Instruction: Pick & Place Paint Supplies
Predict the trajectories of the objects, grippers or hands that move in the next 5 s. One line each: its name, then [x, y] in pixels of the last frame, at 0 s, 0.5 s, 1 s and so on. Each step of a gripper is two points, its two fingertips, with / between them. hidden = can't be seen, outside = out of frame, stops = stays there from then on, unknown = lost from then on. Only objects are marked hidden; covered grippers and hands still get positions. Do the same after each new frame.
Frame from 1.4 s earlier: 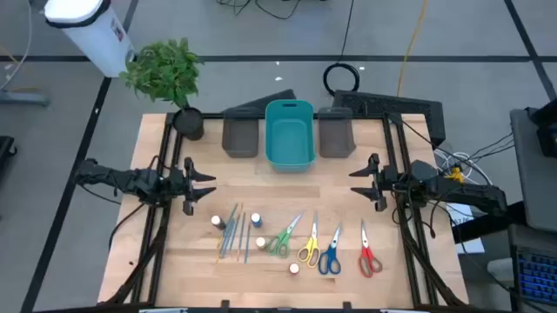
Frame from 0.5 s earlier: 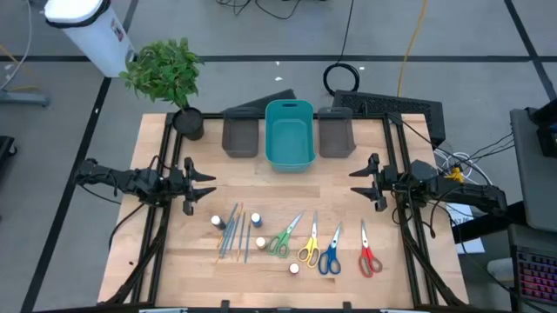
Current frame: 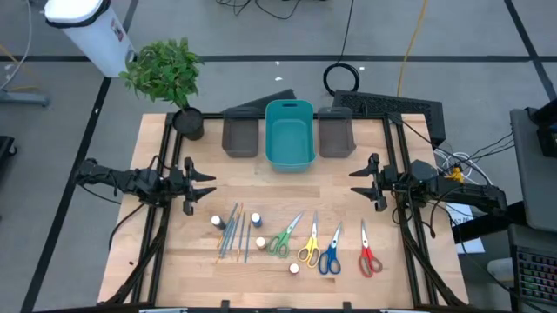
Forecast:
robot's left gripper: [216, 179]/[217, 189] [216, 179]/[217, 189] [216, 179]/[217, 189] [216, 179]/[217, 189] [216, 179]/[217, 189] [216, 179]/[217, 189] [216, 179]/[217, 189] [216, 179]/[217, 189] [215, 177]/[214, 186] [214, 177]/[213, 190] [217, 212]/[216, 229]

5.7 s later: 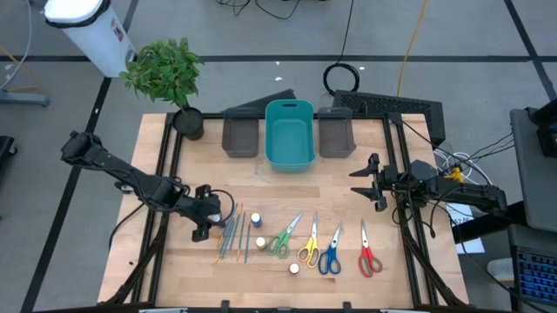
brown paint bottle with white cap: [218, 223] [226, 208] [238, 183] [264, 196] [271, 183] [262, 180] [253, 177] [246, 176] [241, 172] [240, 161] [238, 149]
robot's left gripper: [220, 214]/[220, 225] [226, 208]/[227, 214] [234, 174]/[238, 178] [263, 192]/[262, 200] [265, 172]/[266, 179] [253, 150]/[257, 155] [250, 158]/[253, 163] [240, 167]/[243, 171] [238, 167]/[241, 170] [236, 166]/[239, 170] [235, 149]/[239, 153]

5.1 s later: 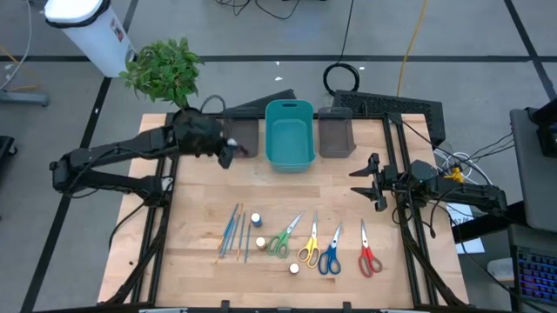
brown paint bottle with white cap: [238, 147] [238, 134] [238, 122] [238, 119] stops
robot's left gripper: [234, 139]/[238, 143] [228, 110]/[233, 113] [229, 108]/[234, 111] [231, 112]/[236, 115] [227, 108]/[241, 115] [231, 101]/[245, 110] [254, 152]/[257, 172] [244, 194]/[242, 214] [252, 200]/[250, 221] [258, 205]/[254, 225] [259, 203]/[256, 224]

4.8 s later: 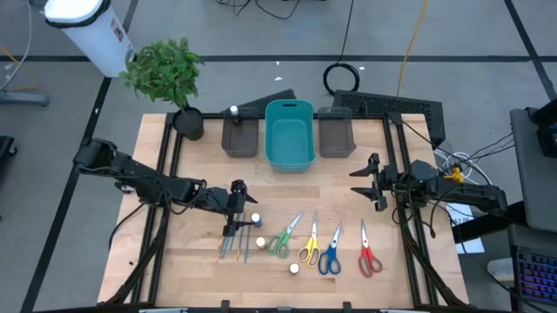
blue paint bottle with white cap: [257, 220] [257, 220] [257, 220] [257, 220] [257, 220] [257, 220] [257, 220] [257, 220] [257, 219] [257, 216] [257, 198]
robot's left gripper: [258, 203]/[255, 223] [259, 205]/[256, 226] [261, 207]/[257, 227] [260, 210]/[258, 224] [260, 211]/[258, 222] [261, 211]/[259, 222] [260, 211]/[258, 222] [260, 211]/[258, 222] [261, 212]/[259, 222] [260, 213]/[259, 221] [260, 190]/[261, 198]

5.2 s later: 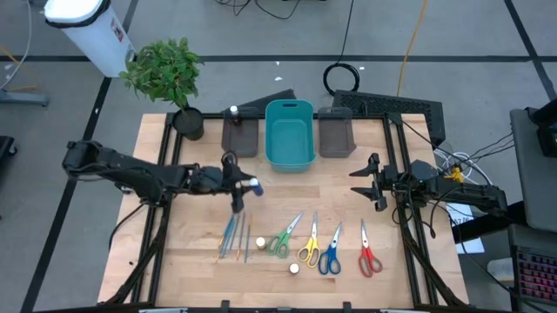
blue paint bottle with white cap: [257, 187] [252, 146] [244, 123] [246, 120] [248, 116] stops
robot's left gripper: [257, 176]/[259, 184] [249, 136]/[253, 142] [241, 114]/[247, 118] [240, 108]/[246, 111] [246, 108]/[252, 111] [250, 110]/[255, 114] [250, 110]/[255, 114] [247, 108]/[256, 115] [244, 105]/[256, 113] [244, 113]/[255, 124] [249, 154]/[255, 166]

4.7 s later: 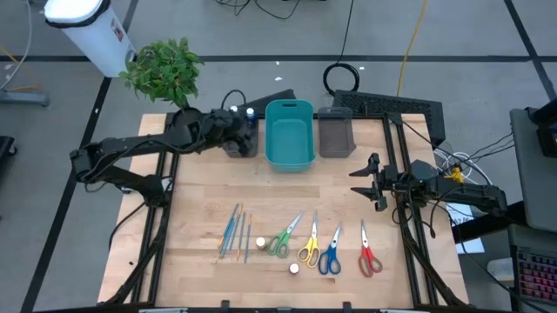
robot's left gripper: [246, 123]/[255, 134] [243, 176]/[247, 189] [223, 202]/[229, 215] [220, 224]/[224, 237] [220, 226]/[224, 238] [214, 223]/[219, 233] [221, 223]/[226, 234] [228, 216]/[229, 228] [233, 223]/[232, 229] [234, 230]/[234, 230] [227, 228]/[227, 229]

